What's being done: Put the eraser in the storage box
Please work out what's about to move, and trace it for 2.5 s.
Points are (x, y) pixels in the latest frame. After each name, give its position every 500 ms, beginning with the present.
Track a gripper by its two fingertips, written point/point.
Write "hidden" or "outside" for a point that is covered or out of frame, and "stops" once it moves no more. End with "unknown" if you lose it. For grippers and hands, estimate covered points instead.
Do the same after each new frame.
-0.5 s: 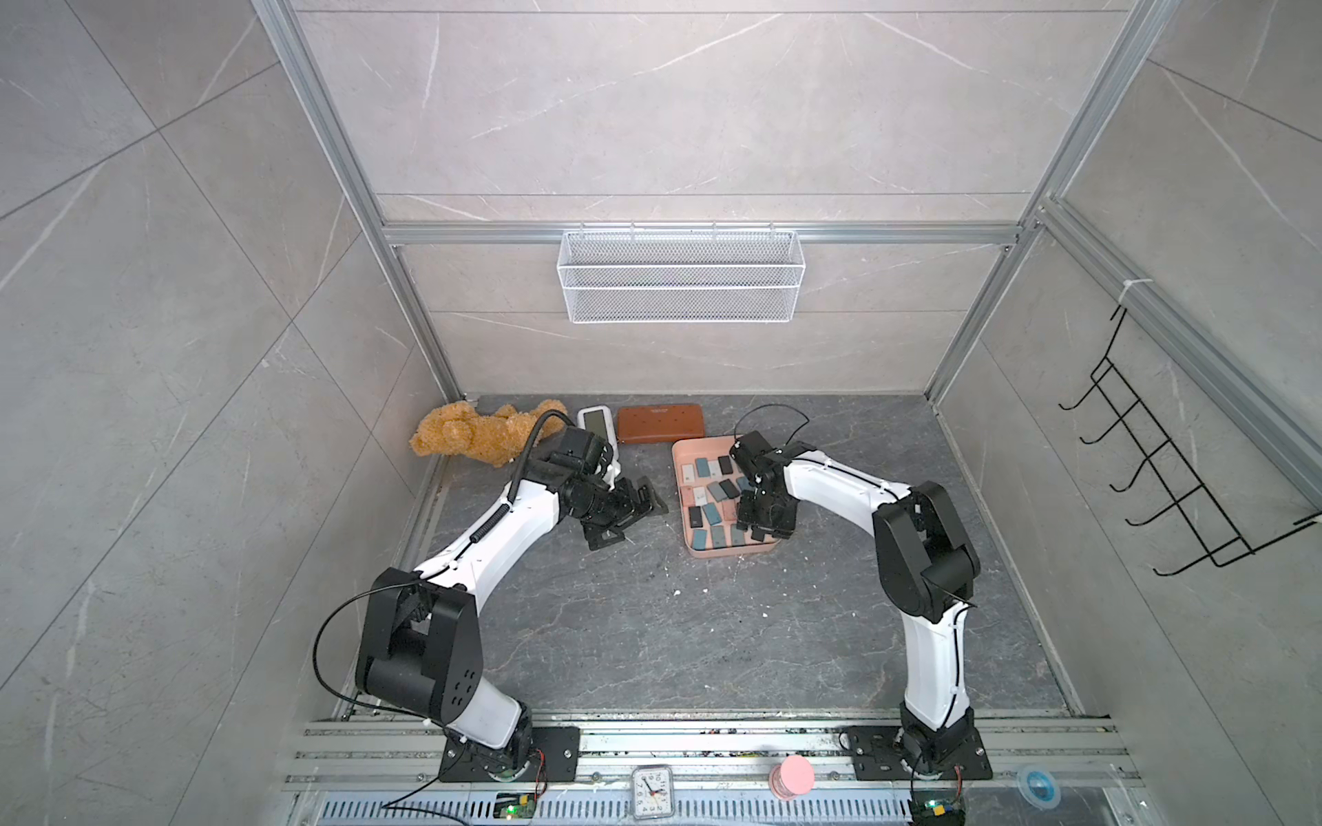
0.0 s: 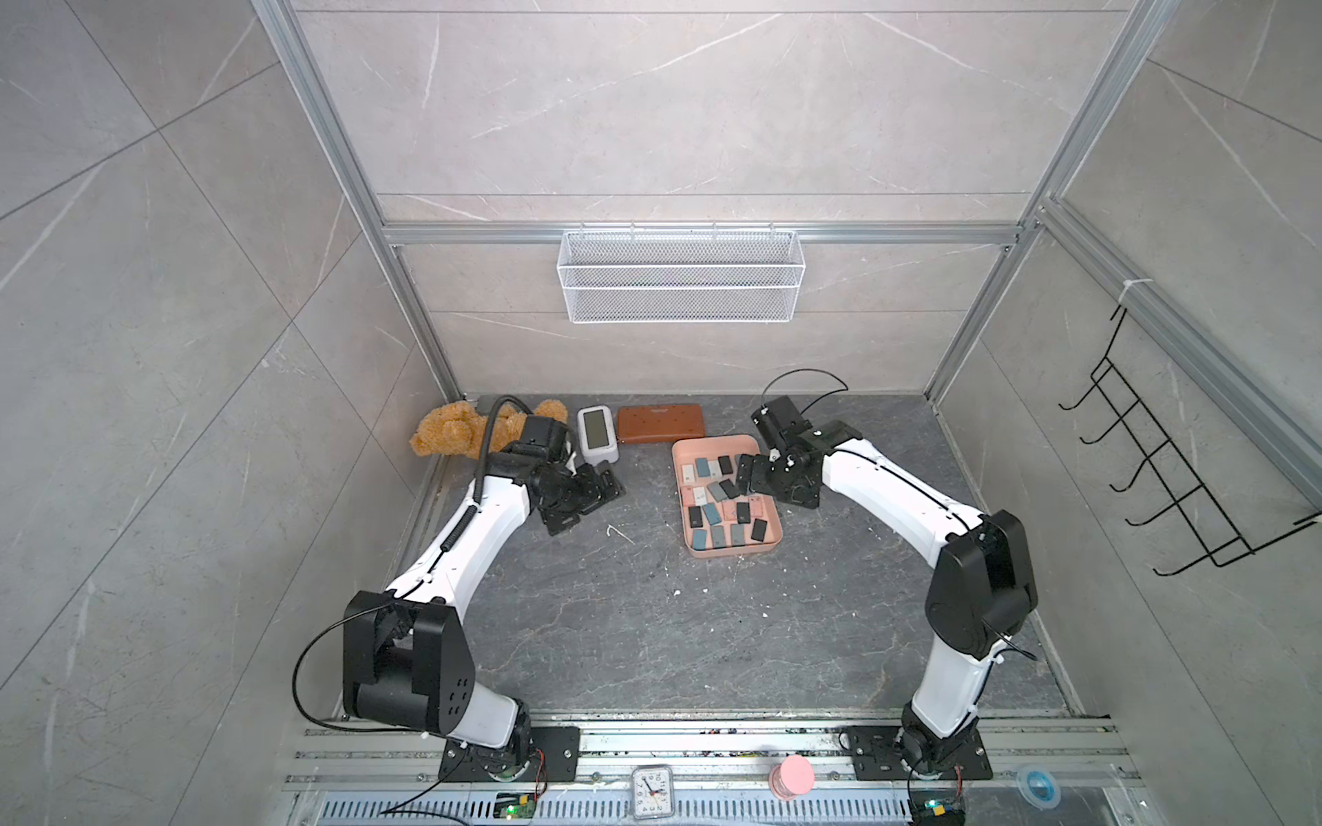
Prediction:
robot's left gripper: (580, 517)/(623, 491) (475, 545)/(523, 518) (454, 557)/(502, 530) (461, 535)/(507, 512) (494, 529)/(543, 518) (489, 528)/(539, 517)
robot's right gripper: (742, 486)/(791, 497) (848, 501)/(899, 519) (864, 516)/(916, 530) (853, 502)/(904, 512) stops

